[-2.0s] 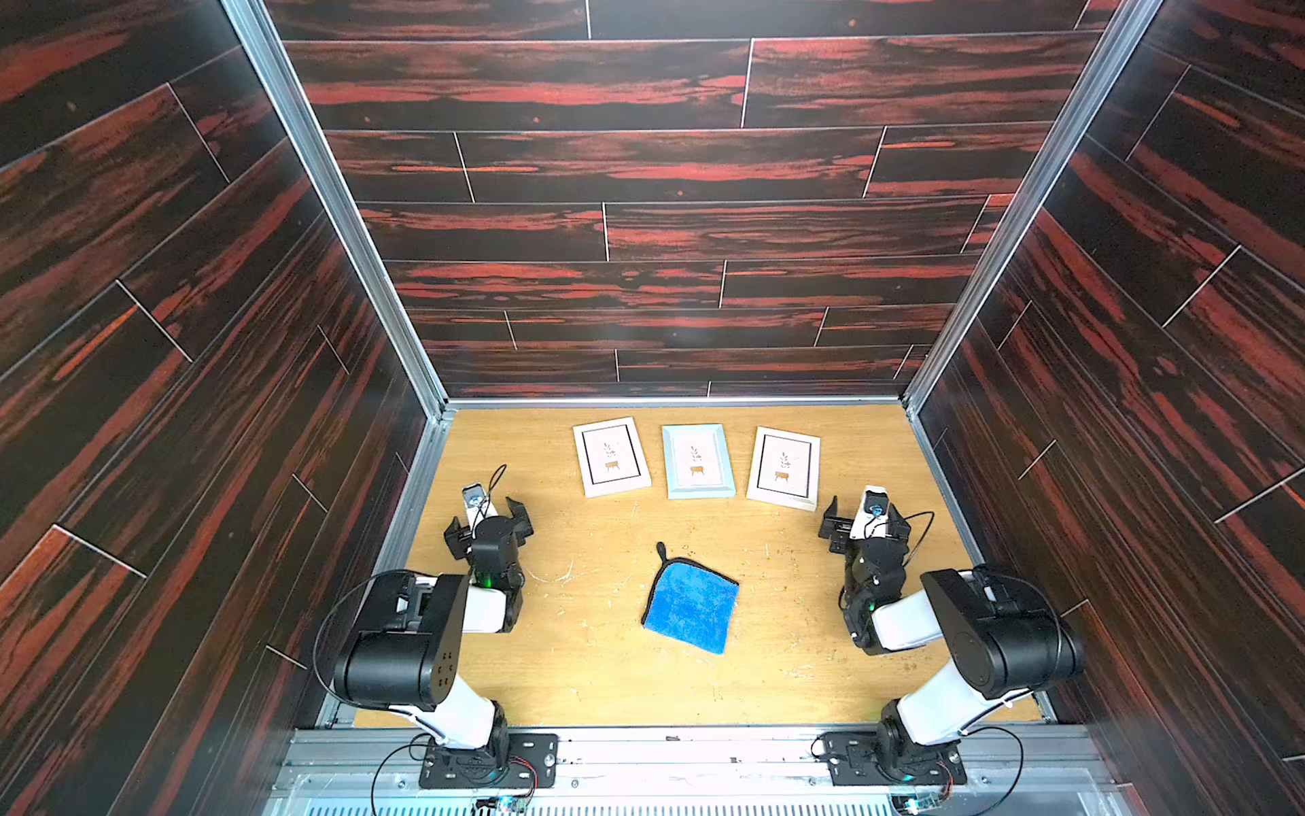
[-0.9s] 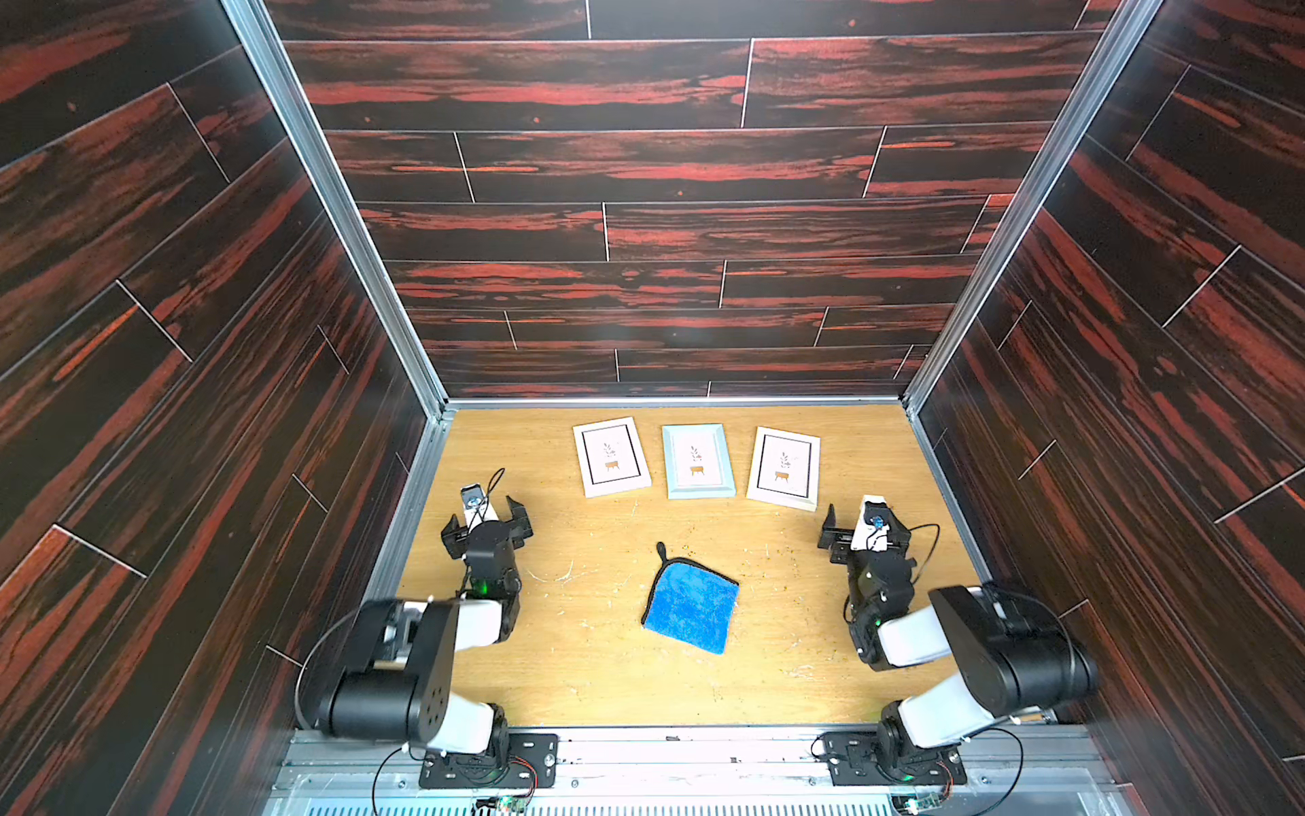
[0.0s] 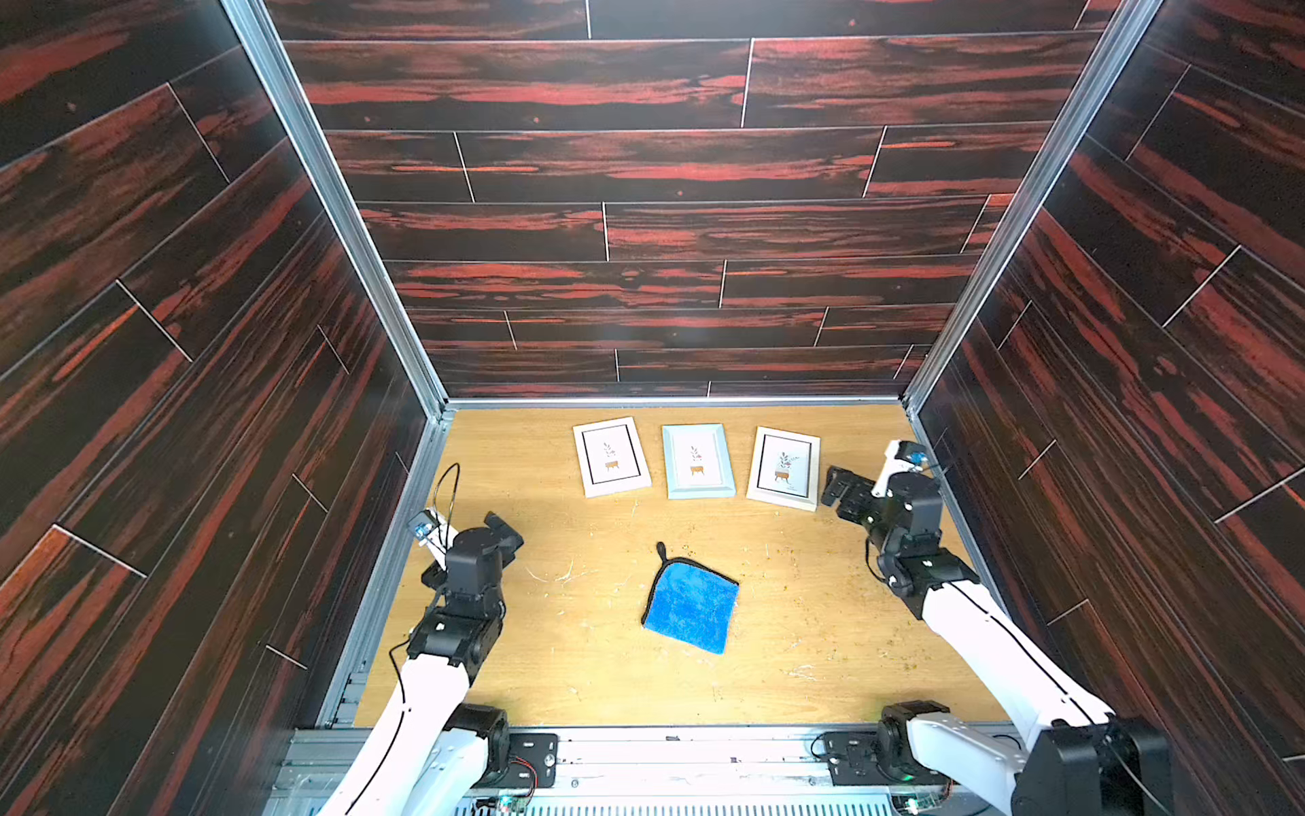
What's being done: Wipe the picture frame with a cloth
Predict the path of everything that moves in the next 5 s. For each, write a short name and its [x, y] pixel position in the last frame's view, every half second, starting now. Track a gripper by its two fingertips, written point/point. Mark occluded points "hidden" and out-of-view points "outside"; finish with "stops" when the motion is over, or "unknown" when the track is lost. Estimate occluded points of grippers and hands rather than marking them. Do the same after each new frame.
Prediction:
blue cloth: [691, 604] [691, 604] [691, 604] [689, 603] [686, 585] [692, 543] [699, 509] [704, 501] [701, 493] [694, 510] [671, 538]
white picture frame: [612, 457] [612, 457] [612, 457] [612, 457] [612, 457] [612, 457] [612, 457] [612, 457] [608, 493] [626, 543] [630, 553]
robot's left gripper: [448, 553]/[492, 516] [525, 555]/[573, 537] [551, 579]/[599, 568] [540, 577]/[588, 563] [529, 561]/[577, 540] [539, 516]/[582, 497] [563, 482]/[593, 471] [579, 486]/[595, 480] [579, 517]/[590, 513] [578, 586]/[607, 578] [585, 546]/[610, 537]
robot's right gripper: [827, 469]/[875, 483] [761, 520]/[803, 518] [669, 602]/[708, 573] [675, 615]/[707, 592] [683, 599]/[685, 598] [687, 544]/[691, 542] [698, 509]/[702, 508] [702, 501]/[706, 500] [700, 492]/[703, 491] [692, 508]/[696, 507] [671, 542]/[674, 540]

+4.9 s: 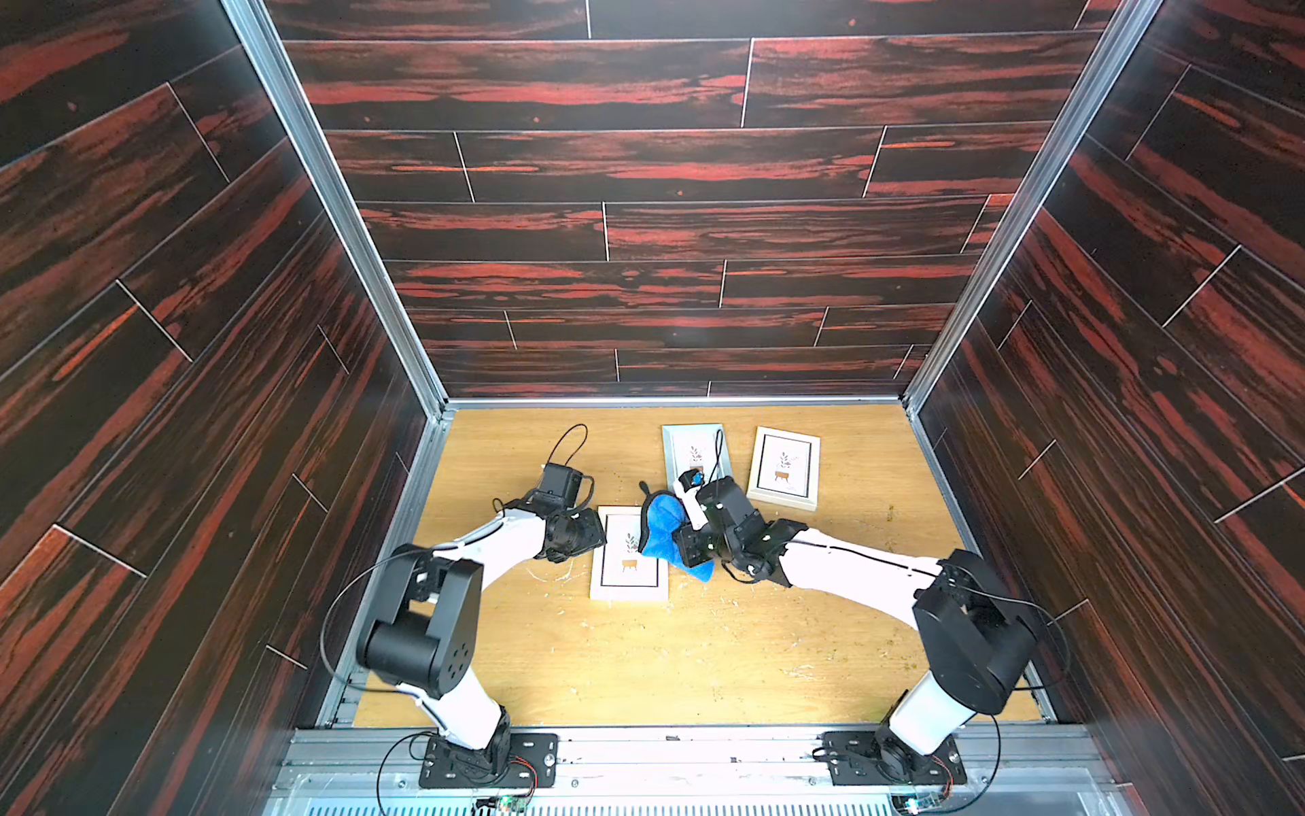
blue cloth: [675, 534] [655, 553] [650, 528] [656, 543] [661, 557] [669, 551] [672, 541] [671, 555] [676, 557] [667, 535] [660, 522]
white picture frame: [630, 553] [630, 553] [640, 551] [644, 555] [647, 559] [648, 561] [650, 561] [650, 561] [655, 561] [665, 560] [670, 558]
robot's left gripper: [580, 547]/[606, 537] [592, 553]/[611, 547] [604, 554]/[617, 550] [606, 557]/[618, 553] [609, 560]/[621, 557] [611, 562]/[623, 559] [613, 562]/[625, 559] [613, 563]/[625, 560] [616, 563]/[628, 560] [632, 561]/[644, 558] [636, 559]/[647, 556]
robot's right gripper: [673, 534]/[677, 533] [653, 557]/[656, 555] [650, 528]/[653, 527] [655, 571]/[659, 570] [661, 542]/[665, 540] [664, 523]/[668, 522] [676, 557]/[680, 556] [674, 568]/[678, 567] [676, 540]/[680, 539] [666, 524]/[670, 523] [681, 517]/[685, 517]

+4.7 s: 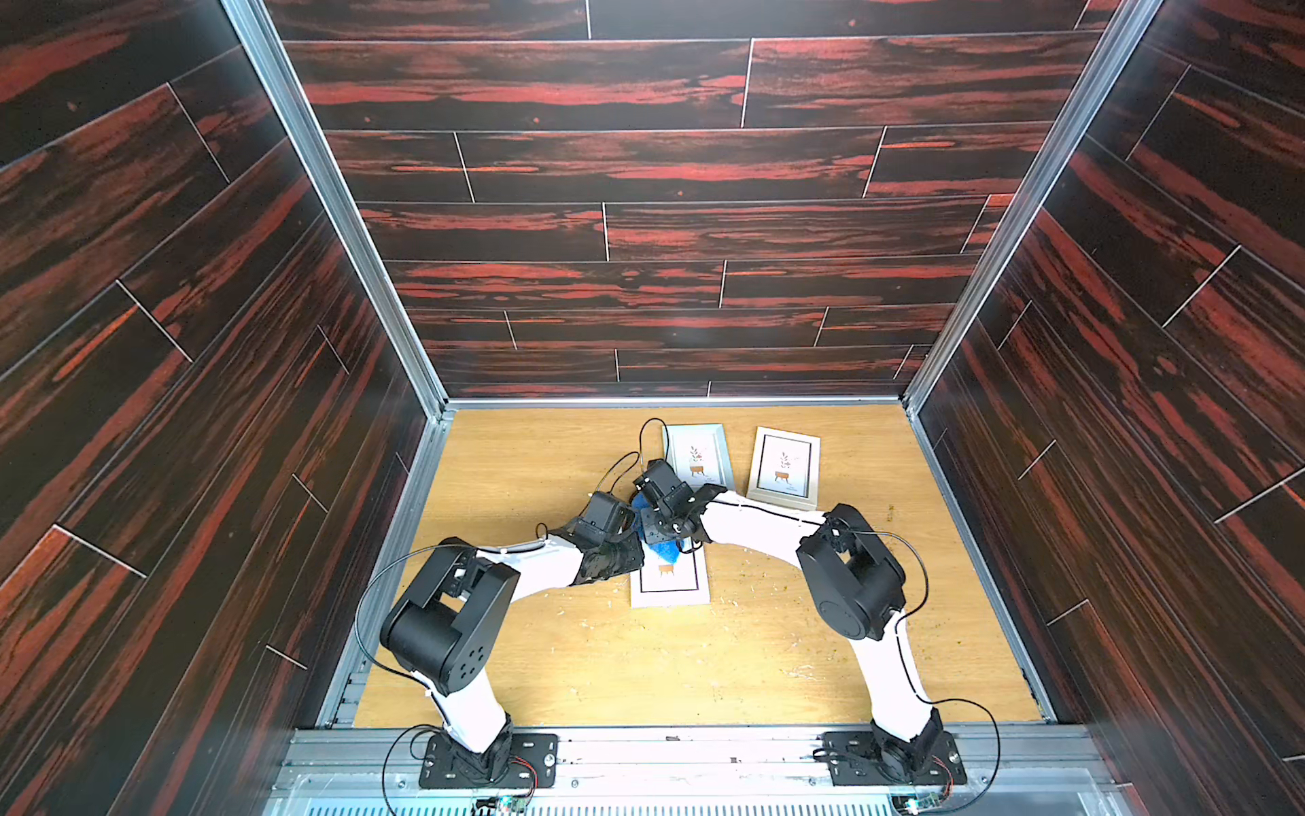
blue cloth: [659, 524] [660, 520] [662, 516] [667, 515] [676, 518] [682, 535] [688, 564] [697, 583] stops
robot's right gripper: [657, 522]/[661, 521] [657, 517]/[661, 516] [658, 514]/[662, 513] [666, 511]/[670, 511] [681, 513]/[685, 513] [686, 529]/[690, 528] [688, 544]/[692, 542] [700, 576]/[704, 575] [699, 559]/[703, 557] [697, 529]/[701, 528] [701, 571]/[704, 569]

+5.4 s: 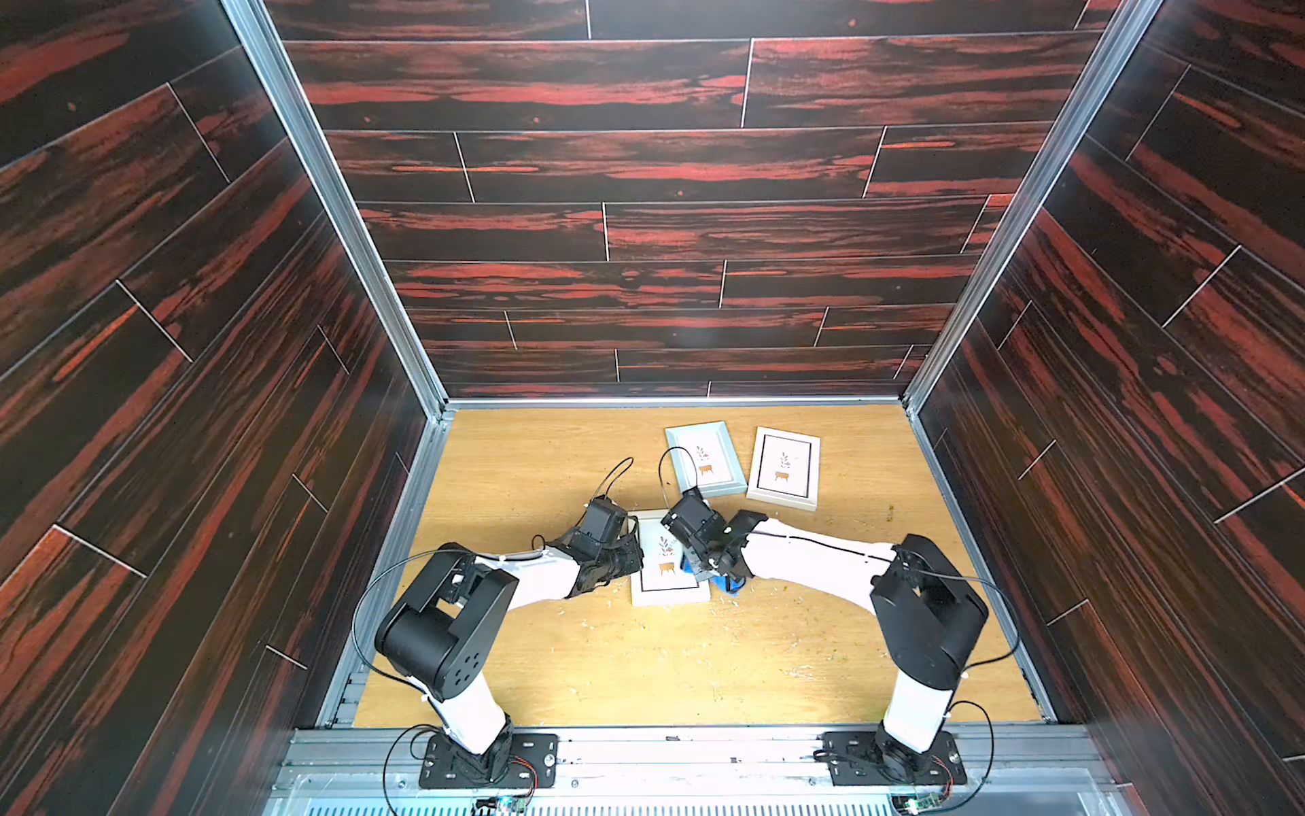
blue cloth: [712, 569] [695, 579] [685, 577] [669, 581] [665, 551] [673, 573] [671, 563] [670, 542] [657, 527] [668, 530] [680, 561]
robot's right gripper: [712, 551]/[716, 549] [697, 566]/[701, 564] [682, 574]/[686, 573] [669, 576]/[673, 575] [665, 547]/[670, 546] [670, 570]/[673, 569] [668, 555]/[672, 554] [656, 529]/[660, 528] [646, 522]/[650, 521] [654, 520]/[658, 519] [676, 567]/[681, 565]

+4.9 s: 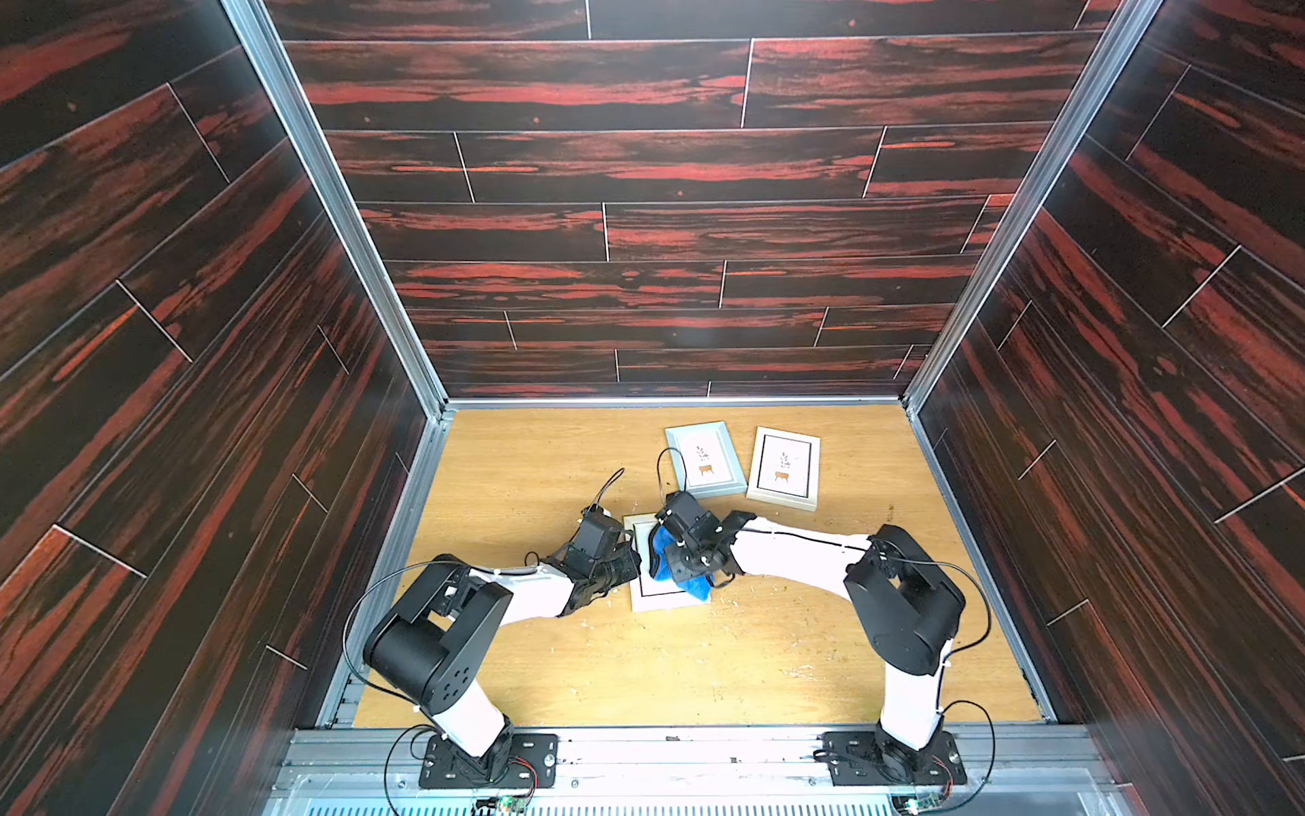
robot's right gripper: [680, 559]/[684, 558] [675, 537]/[679, 535] [664, 529]/[668, 528] [652, 537]/[656, 536] [659, 555]/[663, 554] [676, 547]/[681, 546] [688, 562]/[692, 561] [683, 571]/[687, 570] stops

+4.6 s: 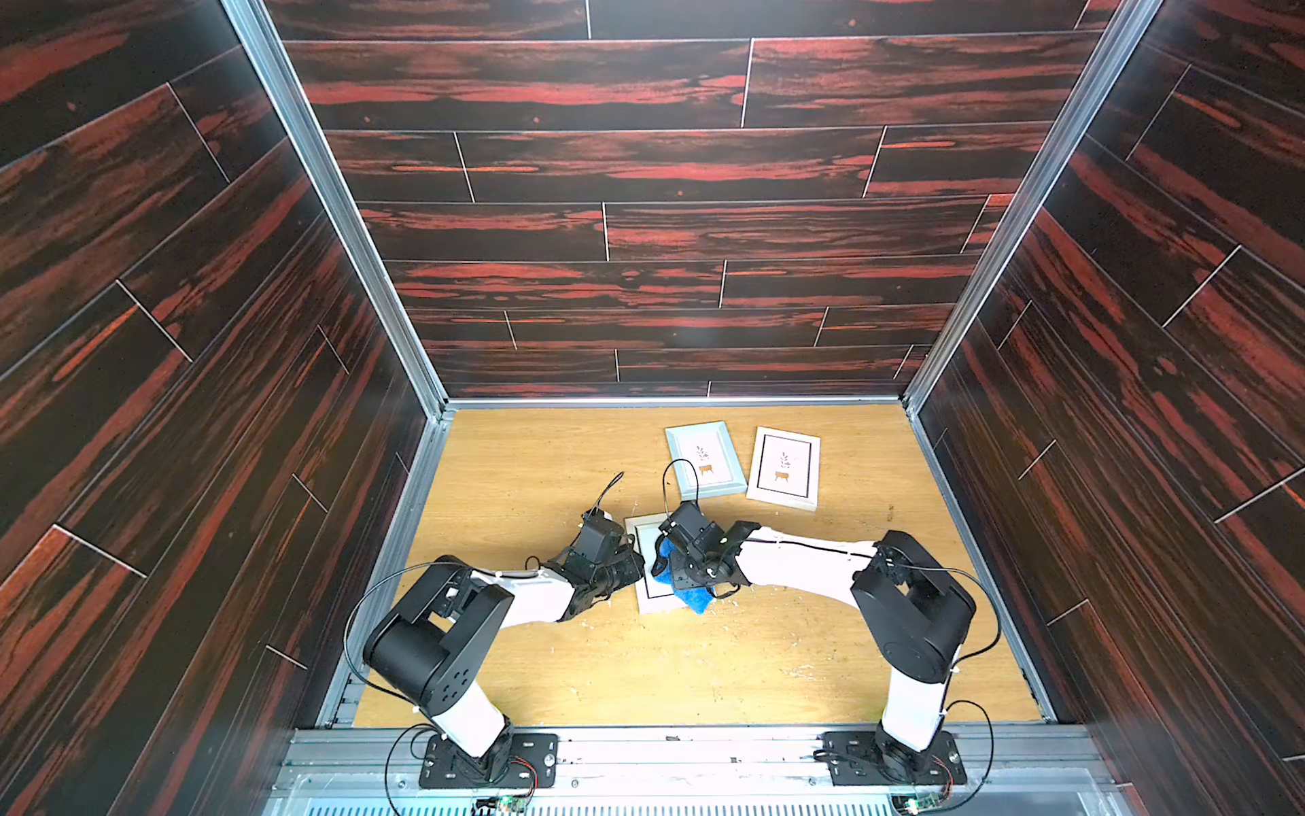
blue cloth: [683, 575] [684, 576] [685, 577] [675, 524] [681, 555] [675, 543] [670, 524] [660, 525] [676, 539] [683, 575] [686, 563]
robot's right gripper: [683, 572]/[688, 571] [686, 570]/[690, 569] [686, 573]/[690, 572] [676, 521]/[680, 520] [683, 549]/[688, 548] [679, 539]/[683, 538] [677, 520]/[681, 519] [665, 517]/[669, 516] [668, 522]/[672, 521] [686, 562]/[690, 561] [690, 561]/[695, 560]

